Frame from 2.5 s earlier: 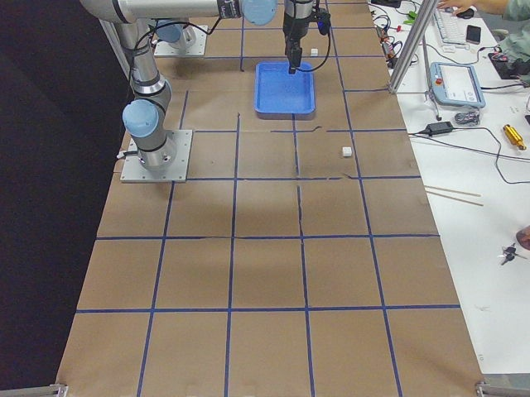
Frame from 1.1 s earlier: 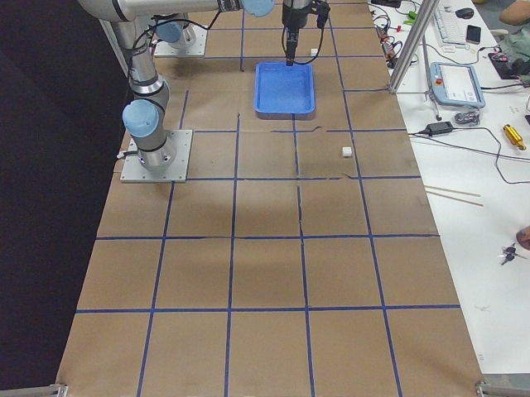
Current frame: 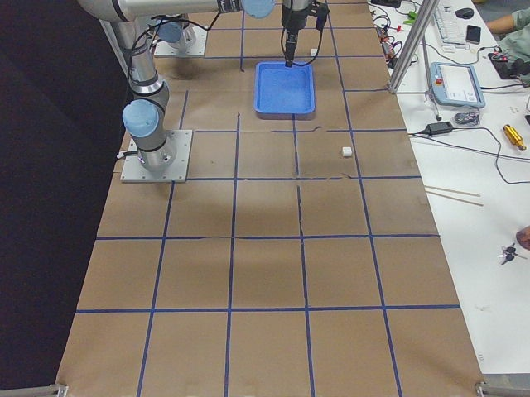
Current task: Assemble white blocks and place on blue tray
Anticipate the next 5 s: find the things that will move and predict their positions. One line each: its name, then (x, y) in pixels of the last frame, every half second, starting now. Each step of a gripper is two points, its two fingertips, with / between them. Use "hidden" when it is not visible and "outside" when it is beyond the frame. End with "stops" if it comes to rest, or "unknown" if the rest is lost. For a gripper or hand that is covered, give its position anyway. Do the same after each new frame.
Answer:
white block: (314, 52) (314, 52) (314, 52) hidden hidden hidden hidden hidden hidden hidden (281, 80)
right gripper: (288, 67)/(289, 57) (289, 67)/(289, 58) (292, 68)/(291, 58) (304, 69)/(295, 60) (317, 72)/(300, 63) (334, 83)/(312, 77) (351, 95)/(324, 92) (365, 108)/(336, 108) (366, 122)/(340, 121) (361, 134)/(338, 131) (357, 145)/(337, 140)
left gripper: outside outside outside outside outside outside outside (298, 55)/(306, 55) (293, 61)/(300, 61) (283, 72)/(291, 72) (277, 77)/(288, 77)

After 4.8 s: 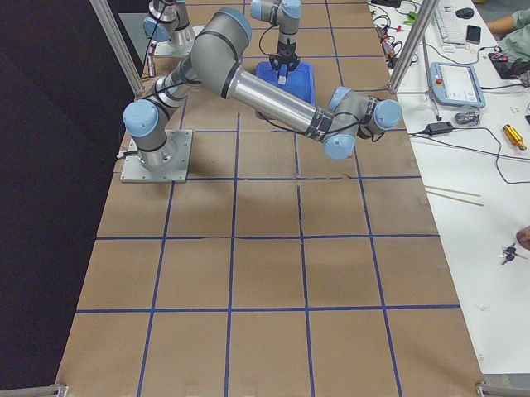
right gripper: (358, 141)/(337, 136) (355, 150)/(338, 144) (353, 154)/(339, 148) (351, 154)/(342, 150) (351, 149)/(344, 146) (349, 135)/(341, 131) (338, 112)/(332, 109) (323, 93)/(316, 89) (305, 88)/(298, 85) (295, 88)/(288, 85) (286, 88)/(278, 86)
left gripper: (278, 77)/(287, 77) (275, 77)/(291, 77) (273, 64)/(293, 64) (272, 43)/(293, 43) (270, 20)/(292, 19) (268, 7)/(291, 3) outside outside outside outside outside

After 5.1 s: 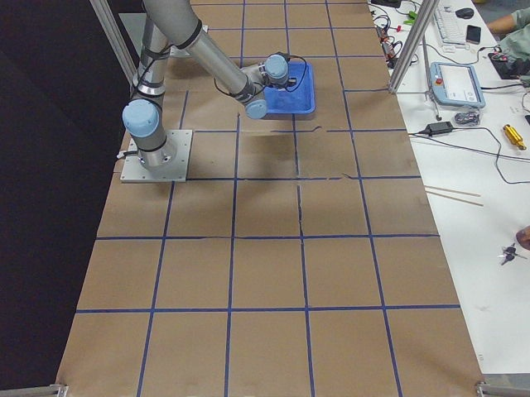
right gripper: (283, 88)/(276, 86) (283, 88)/(276, 86) (283, 88)/(276, 87) (283, 88)/(276, 87) (284, 88)/(275, 86) (285, 88)/(274, 86) (287, 87)/(273, 84) (291, 86)/(274, 82) (299, 86)/(281, 80) (309, 86)/(293, 79) (318, 86)/(302, 77)

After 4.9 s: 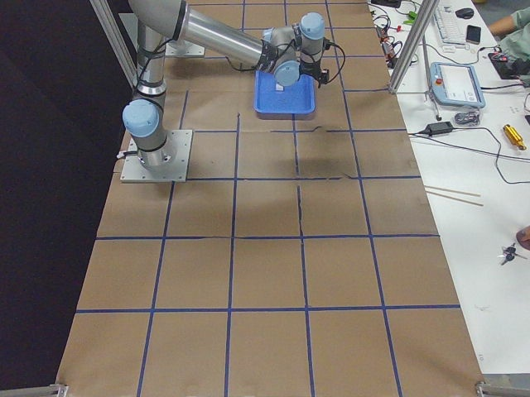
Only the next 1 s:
right gripper: (319, 87)/(302, 78) (311, 83)/(300, 73) (302, 80)/(298, 68)

